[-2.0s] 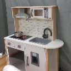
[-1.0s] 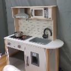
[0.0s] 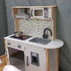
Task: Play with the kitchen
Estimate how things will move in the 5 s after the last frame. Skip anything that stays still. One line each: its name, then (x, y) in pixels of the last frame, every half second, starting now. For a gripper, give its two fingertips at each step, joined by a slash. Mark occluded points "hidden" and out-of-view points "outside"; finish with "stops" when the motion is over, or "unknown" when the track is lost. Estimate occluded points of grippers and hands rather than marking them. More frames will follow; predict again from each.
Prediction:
white toy oven door with window: (8, 63) (8, 63) (8, 63) (8, 63) (8, 63) (9, 63) (11, 63) (12, 62) (14, 61) (16, 61) (16, 60)
gripper: outside/(2, 57) outside/(3, 60) (0, 55)/(3, 61) (2, 54)/(4, 61) (4, 54)/(5, 60) (8, 54)/(9, 61) (11, 53)/(12, 60) (12, 52)/(14, 59) (14, 52)/(15, 58) (16, 50)/(18, 56) (14, 47)/(16, 53)

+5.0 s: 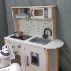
gripper: (14, 47)/(16, 53) (11, 46)/(14, 51) (8, 46)/(12, 50) (4, 45)/(8, 50) (5, 44)/(8, 49) (7, 42)/(10, 47) (8, 42)/(11, 46) (10, 44)/(10, 44) stops

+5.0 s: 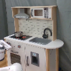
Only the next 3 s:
gripper: (9, 44)/(9, 44) (9, 44)/(9, 44) (9, 44)/(9, 44) (9, 44)/(9, 44) (9, 44)/(10, 44) (7, 44)/(12, 44) (7, 43)/(11, 45)

